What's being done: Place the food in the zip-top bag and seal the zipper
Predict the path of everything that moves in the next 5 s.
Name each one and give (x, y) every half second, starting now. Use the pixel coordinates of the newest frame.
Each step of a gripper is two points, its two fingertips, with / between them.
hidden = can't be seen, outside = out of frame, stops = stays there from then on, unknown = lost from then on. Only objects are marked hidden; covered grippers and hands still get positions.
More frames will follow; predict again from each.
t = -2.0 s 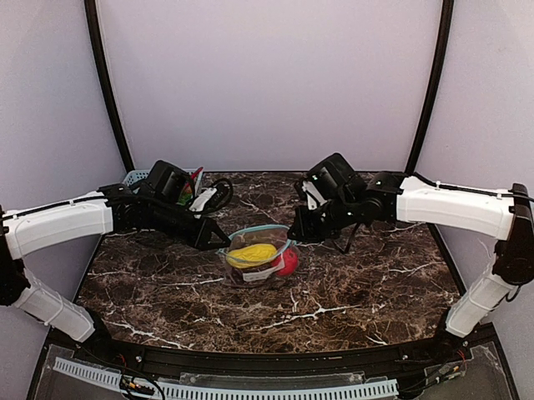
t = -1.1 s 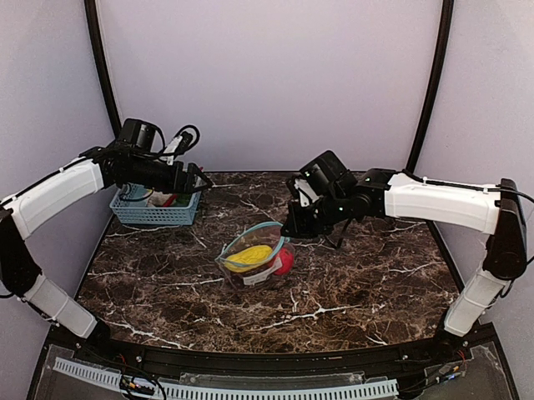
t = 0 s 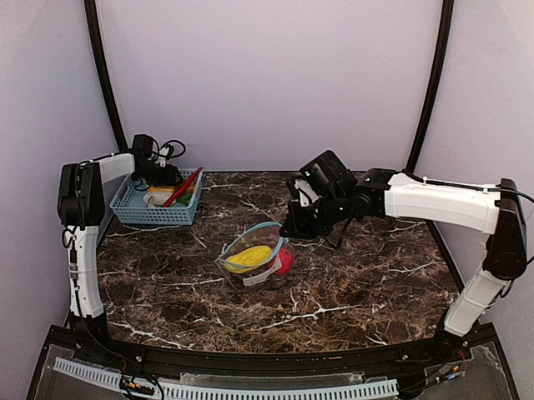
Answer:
left gripper: (183, 177)/(179, 184) (187, 180)/(181, 187) (191, 182)/(184, 191) (193, 183)/(185, 192) (194, 184)/(187, 193) (189, 177)/(183, 184) (183, 168)/(180, 173) (189, 175)/(184, 181) (195, 182)/(188, 191) (196, 183)/(189, 193) (192, 174)/(186, 184)

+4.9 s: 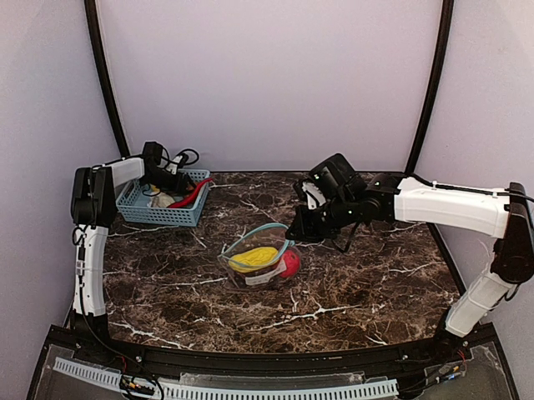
brown potato: (188, 188) (178, 154) (198, 180) (229, 227) (252, 251) (259, 249) (262, 252) stops
left gripper: (195, 183)/(188, 193) (183, 149)/(180, 156) (202, 176)/(200, 182) (234, 222)/(230, 229) (259, 247)/(254, 253) (266, 247)/(260, 253) (269, 250)/(264, 256) (274, 254)/(269, 260) (277, 252)/(272, 259) (280, 253)/(274, 260) (253, 241)/(249, 247)

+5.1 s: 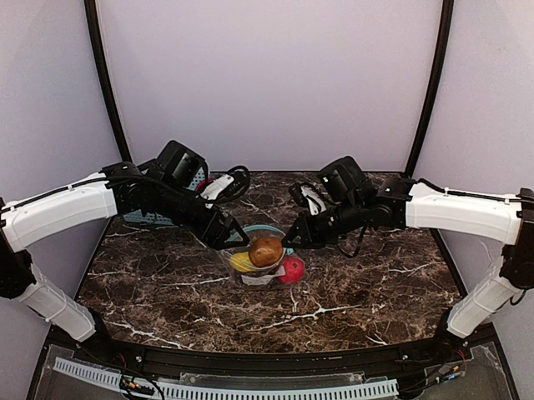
brown potato: (265, 252) (265, 252) (269, 258) (271, 261) (277, 262) (285, 263) stops
left gripper: (249, 239)/(244, 245) (231, 247)/(228, 252) (231, 246)/(229, 250) stops
right gripper: (282, 243)/(285, 247) (282, 243)/(285, 247) (279, 240)/(285, 245) (268, 234)/(286, 243) (268, 244)/(286, 254) (275, 258)/(288, 266) (277, 262)/(288, 270) (277, 260)/(287, 268) (277, 257)/(287, 265) (283, 244)/(303, 252) (291, 251)/(301, 260)

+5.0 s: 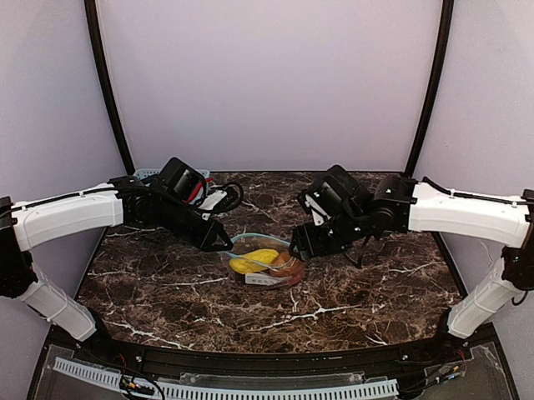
brown potato: (286, 265) (282, 267) (280, 268) (279, 268) (279, 268) (276, 268) (275, 267) (275, 268) stops
left gripper: (233, 246)/(231, 249) (231, 240)/(229, 244) (231, 238)/(229, 241) (232, 237)/(230, 240) (236, 237)/(231, 241) (263, 236)/(239, 242) (293, 245)/(269, 250) (295, 249)/(280, 253) (294, 251)/(285, 254) (293, 252)/(290, 256) (295, 254)/(292, 257)
right gripper: (290, 251)/(301, 260) (300, 250)/(304, 256) (299, 256)/(300, 260) (296, 260)/(298, 264) (296, 260)/(298, 263) (297, 256)/(299, 259) stops

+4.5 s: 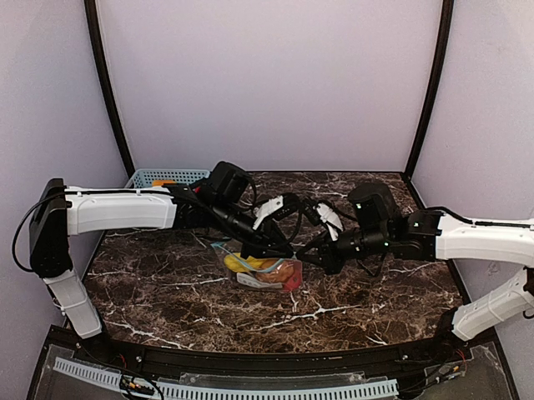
clear zip-top bag with blue zipper: (260, 265) (262, 266) (263, 266) (264, 267) (266, 267) (266, 267) (266, 267) (266, 267) (266, 267) (268, 266) (274, 266)
brown potato: (275, 271) (277, 271) (278, 272) (279, 272) (281, 271) (281, 272) (281, 272) (281, 272) (282, 271) (286, 266) (293, 263)
yellow corn cob: (249, 262) (250, 263) (251, 265) (253, 265) (254, 264) (254, 264) (253, 264) (253, 265) (253, 265) (252, 267) (257, 270)
round red fruit: (290, 277) (291, 278) (292, 279) (293, 280) (295, 282) (295, 283) (295, 283) (295, 283) (295, 282) (299, 279) (307, 276)
dark purple grapes: (255, 279) (256, 280) (257, 280) (258, 281) (259, 281) (259, 281) (259, 281) (259, 281) (260, 281) (263, 282) (271, 283)
right gripper: (296, 253)/(298, 257) (299, 254)/(300, 258) (301, 255)/(303, 259) (303, 255)/(305, 258) (304, 251)/(305, 254) (304, 252)/(305, 255) (304, 252)/(305, 255) (304, 251)/(305, 255) (304, 250)/(306, 254) (309, 242)/(311, 246) (317, 238)/(319, 241)

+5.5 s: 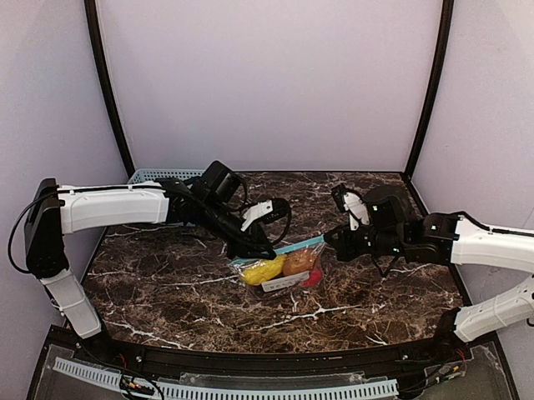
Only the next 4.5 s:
clear zip-top bag with blue zipper: (281, 266) (284, 265) (289, 263) (292, 263) (292, 263) (290, 263) (290, 268) (294, 291) (295, 320) (295, 320)
brown potato: (300, 262) (304, 261) (306, 259) (308, 258) (308, 258) (306, 260) (310, 266) (313, 296) (318, 332) (318, 332)
yellow corn cob: (264, 270) (267, 269) (270, 265) (272, 263) (274, 262) (272, 262) (275, 265) (276, 291) (278, 328) (278, 328)
round red fruit: (310, 275) (312, 275) (314, 274) (315, 273) (316, 273) (314, 275) (314, 278) hidden (320, 307) (320, 307)
dark purple grapes: (276, 283) (279, 283) (281, 282) (283, 280) (282, 279) (281, 279) (280, 282) (283, 291) (282, 300) (282, 300)
left gripper: (275, 255)/(273, 258) (270, 257)/(267, 261) (261, 254)/(259, 258) (256, 253)/(254, 256) (252, 252)/(250, 256) (251, 252)/(248, 255) (255, 250)/(249, 255) (245, 233)/(238, 240) (197, 220)/(191, 230) (147, 205)/(141, 222)
right gripper: (324, 236)/(325, 239) (328, 235)/(330, 238) (332, 233)/(334, 238) (334, 233)/(336, 237) (334, 233)/(336, 237) (328, 236)/(330, 240) (314, 238)/(333, 254) (322, 226)/(338, 244) (345, 215)/(359, 230) (374, 209)/(386, 225)

